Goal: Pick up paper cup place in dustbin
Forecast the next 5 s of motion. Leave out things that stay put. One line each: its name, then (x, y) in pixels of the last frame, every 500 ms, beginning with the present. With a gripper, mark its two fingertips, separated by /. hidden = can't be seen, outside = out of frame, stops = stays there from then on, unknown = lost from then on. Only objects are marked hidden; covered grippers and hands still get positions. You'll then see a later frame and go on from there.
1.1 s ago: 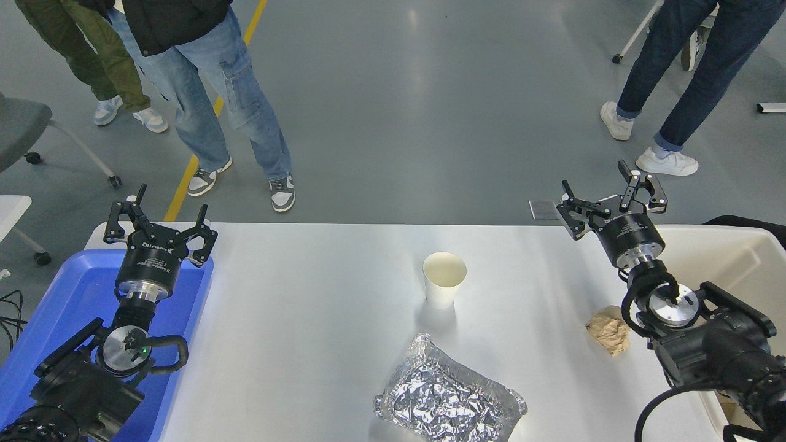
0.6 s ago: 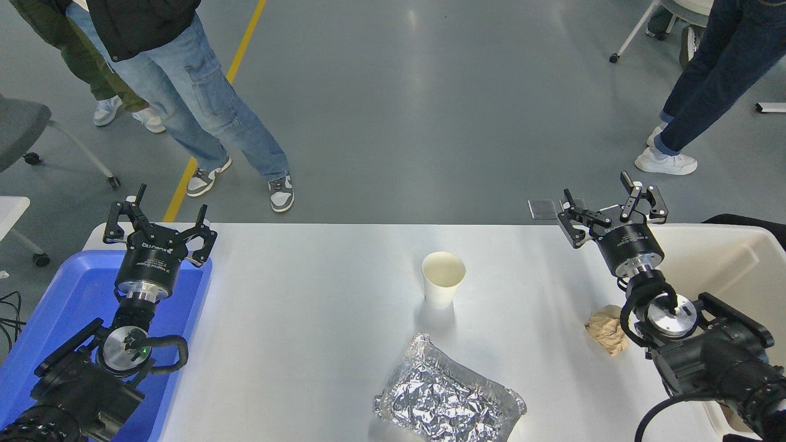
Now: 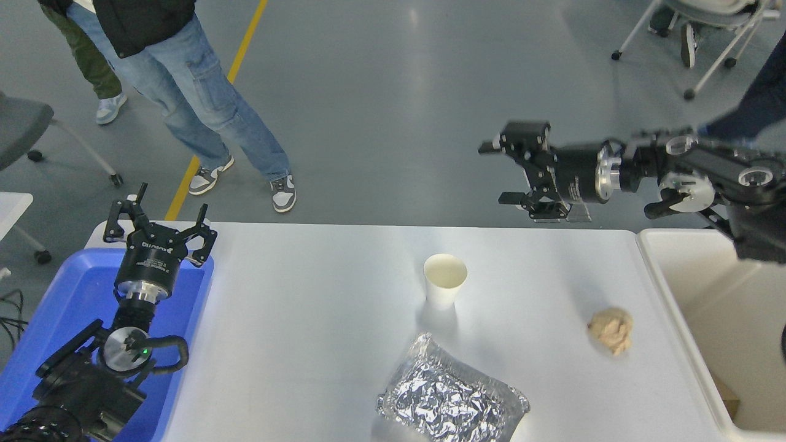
white paper cup: (443, 279) (443, 279) (443, 279) (443, 279) (443, 279) (443, 279) (441, 280) (453, 257) (494, 198) (600, 166) (744, 167)
robot's right gripper: (483, 147)/(498, 193) (552, 260)/(608, 261) (553, 234)/(621, 231) (503, 240)/(566, 235) (445, 230)/(494, 229) (450, 267)/(473, 268) (466, 276)/(466, 276) (469, 258)/(469, 258) (509, 169)/(509, 169) (636, 136)/(636, 136) outside

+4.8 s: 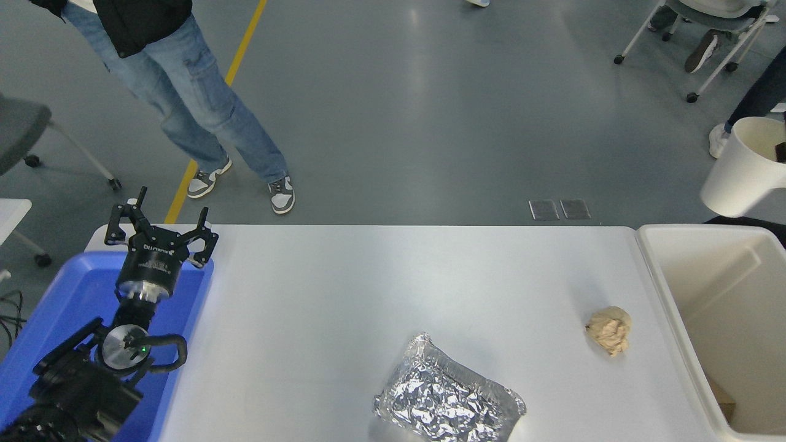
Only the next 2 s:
white paper cup: (744, 167) hidden (752, 323) hidden hidden
robot's right gripper: outside outside (783, 335)/(783, 335) (737, 319)/outside (719, 213)/(779, 230)

